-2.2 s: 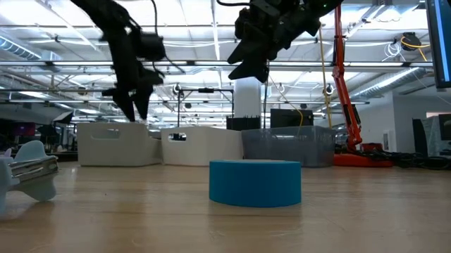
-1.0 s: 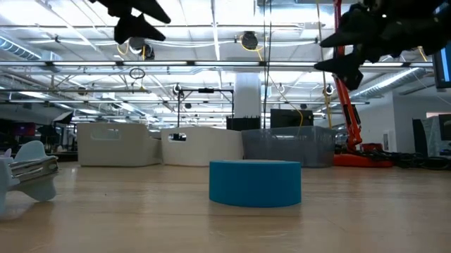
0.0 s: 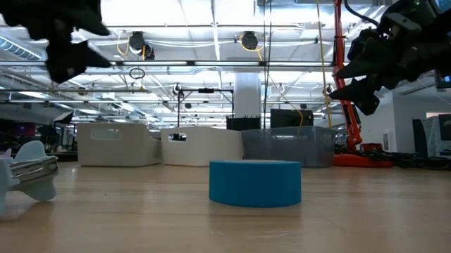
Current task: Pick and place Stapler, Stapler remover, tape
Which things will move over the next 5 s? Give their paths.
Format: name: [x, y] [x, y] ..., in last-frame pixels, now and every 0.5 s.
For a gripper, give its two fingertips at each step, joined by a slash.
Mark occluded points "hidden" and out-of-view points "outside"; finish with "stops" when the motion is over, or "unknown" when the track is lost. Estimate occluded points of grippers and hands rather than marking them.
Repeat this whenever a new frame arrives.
robot's left gripper: [110, 64]/[108, 34] outside outside outside outside outside outside [95, 33]/[95, 26] [187, 17]/[188, 12] outside [291, 5]/outside
robot's right gripper: [335, 77]/[330, 96] [335, 78]/[330, 97] [335, 78]/[330, 97] [335, 78]/[330, 97] [335, 78]/[330, 97] [335, 78]/[330, 97] [335, 78]/[330, 97] [331, 70]/[328, 91] [322, 11]/[314, 32] [311, 1]/[302, 18] outside/[297, 14]

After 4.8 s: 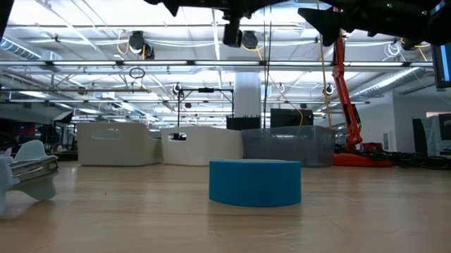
orange tape roll: hidden hidden [286, 5] [285, 7] [284, 12] [282, 34] [278, 80] [290, 123] [304, 134] [310, 139] [310, 145]
robot's left gripper: outside [291, 10]/[292, 5] [289, 17]/[290, 12] [286, 23]/[288, 19] [280, 33]/[285, 12] [242, 71]/[251, 51] [212, 52]/[220, 38] [183, 52]/[190, 37] [177, 57]/[183, 42] stops
robot's right gripper: outside/[298, 13] [304, 0]/[295, 17] outside/[281, 16] [286, 7]/[283, 13] [284, 14]/[283, 15] [282, 43]/[281, 44] [277, 80]/[278, 80] [290, 121]/[290, 121] [309, 132]/[309, 132] [308, 135]/[308, 134] [308, 140]/[308, 140]

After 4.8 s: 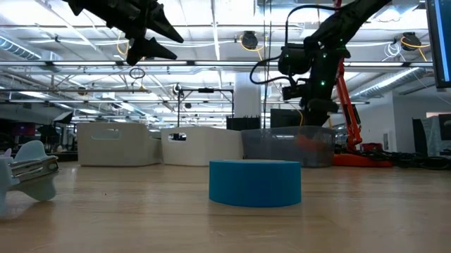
orange tape roll: [310, 144] [310, 146] [312, 156] stops
robot's left gripper: [177, 57]/[183, 42] [177, 57]/[183, 42] [177, 57]/[183, 42] [177, 57]/[183, 42] [179, 46]/[182, 29] [180, 33]/[180, 14] [139, 37]/[136, 18] [132, 36]/[128, 17] stops
robot's right gripper: [307, 140]/[307, 140] [309, 141]/[308, 140] [307, 120]/[306, 118] [389, 83]/[382, 87] [448, 96]/[423, 104] outside/[437, 113] outside outside outside outside [442, 148]/[441, 149]

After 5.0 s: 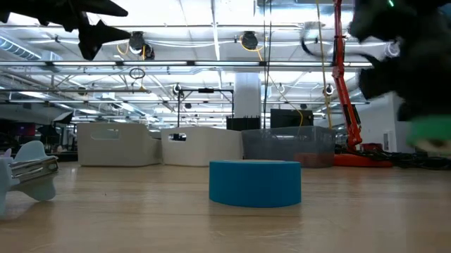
green tape roll: [435, 135] [289, 78] [280, 96] [279, 121] [279, 133] [278, 146] [278, 154] stops
robot's left gripper: [131, 34]/[128, 14] [130, 26]/[123, 4] [130, 27]/[124, 4] [130, 28]/[125, 5] [131, 29]/[126, 7] [131, 30]/[127, 9] [131, 30]/[127, 9] [131, 31]/[127, 9] [124, 30]/[115, 6] [119, 42]/[110, 19] [116, 18]/outside
robot's right gripper: [442, 148]/[441, 149] [292, 89]/[294, 91] [284, 102]/[285, 103] [282, 128]/[283, 128] [284, 143]/[285, 142] [281, 142]/[281, 141] [282, 141]/[282, 140] [278, 90]/[278, 90] [326, 26]/[325, 30] outside outside

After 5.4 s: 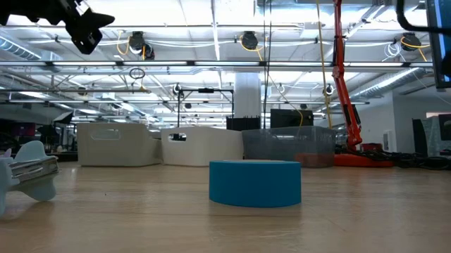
yellow tape roll: hidden hidden hidden [449, 89] [355, 62] [289, 56] [281, 77] [288, 98] [294, 118] [301, 132] [304, 143]
robot's left gripper: [114, 20]/outside [113, 22]/outside [113, 22]/outside [113, 23]/outside [111, 30]/[97, 5] [112, 30]/[98, 5] [112, 30]/[98, 5] [112, 30]/[98, 5] [119, 38]/[111, 16] stops
robot's right gripper: outside outside outside outside [332, 48]/[334, 54] [278, 74]/[279, 76] [284, 82]/[286, 83] [297, 107]/[297, 107] [298, 125]/[298, 125] [303, 137]/[302, 137] [307, 138]/[305, 138]

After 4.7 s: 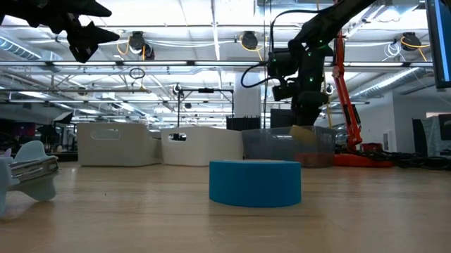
yellow tape roll: [304, 136] [304, 148] stops
robot's left gripper: [119, 39]/[112, 17] [120, 39]/[112, 17] [120, 39]/[112, 17] [120, 39]/[112, 17] [118, 31]/[107, 10] [91, 13]/outside [79, 25]/[60, 3] [76, 31]/[58, 10] stops
robot's right gripper: [303, 137]/[302, 137] [306, 138]/[304, 138] [283, 89]/[283, 89] [261, 22]/[260, 26] outside outside [279, 30]/[275, 41] [275, 68]/[272, 76] [259, 76]/[255, 98] [250, 80]/[244, 112] [252, 126]/[245, 149]

